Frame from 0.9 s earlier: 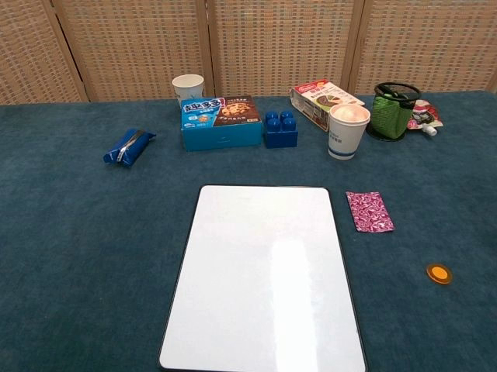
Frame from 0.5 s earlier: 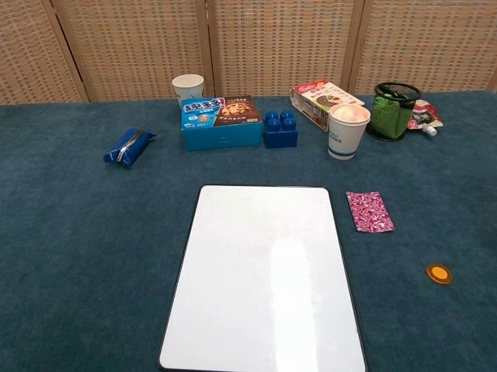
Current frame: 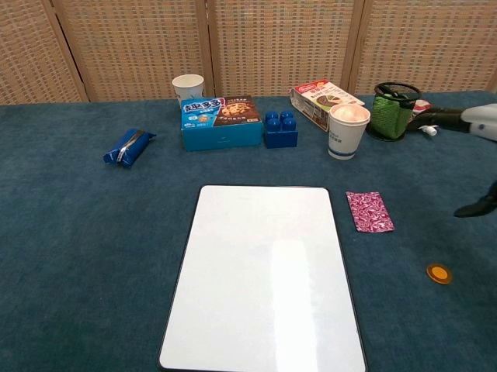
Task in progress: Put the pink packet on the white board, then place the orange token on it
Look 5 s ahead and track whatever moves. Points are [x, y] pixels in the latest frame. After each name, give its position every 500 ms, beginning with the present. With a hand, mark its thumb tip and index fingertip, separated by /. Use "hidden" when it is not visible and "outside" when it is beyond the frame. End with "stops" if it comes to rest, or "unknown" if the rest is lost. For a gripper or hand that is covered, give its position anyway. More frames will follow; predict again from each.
pink patterned packet: [370, 212] [370, 212] [370, 212] [370, 212] [370, 212] [370, 212] [368, 211] [367, 206] [363, 195] [339, 197] [313, 225]
silver and black robot hand: [455, 214]/[408, 126] [401, 218]/[368, 158] [374, 222]/[348, 177] [384, 227]/[357, 182] [379, 233]/[355, 188] [379, 234]/[356, 192] [379, 233]/[356, 191] [377, 222]/[358, 186] [375, 212]/[356, 177] [355, 215]/[329, 176] [338, 237]/[304, 174]

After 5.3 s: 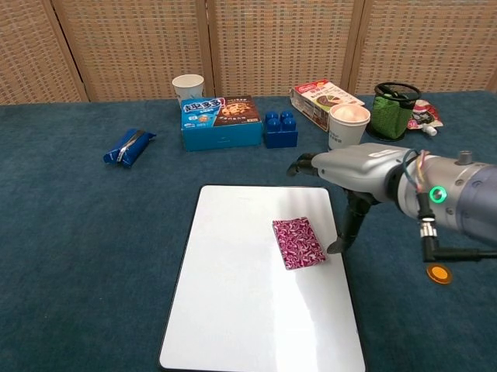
round orange token: [439, 274] [439, 274] [439, 274] [439, 274] [439, 274] [439, 274] [438, 275] [403, 252] [348, 234] [303, 232] [302, 229]
silver and black robot hand: [328, 250]/[289, 174] [395, 240]/[372, 207] [454, 275]/[426, 240] [459, 283]/[433, 250] [451, 284]/[429, 255] [449, 286]/[429, 261] [445, 288]/[430, 265] [410, 264]/[397, 242] [354, 246]/[343, 224] [310, 246]/[296, 220] [330, 226]/[304, 181]

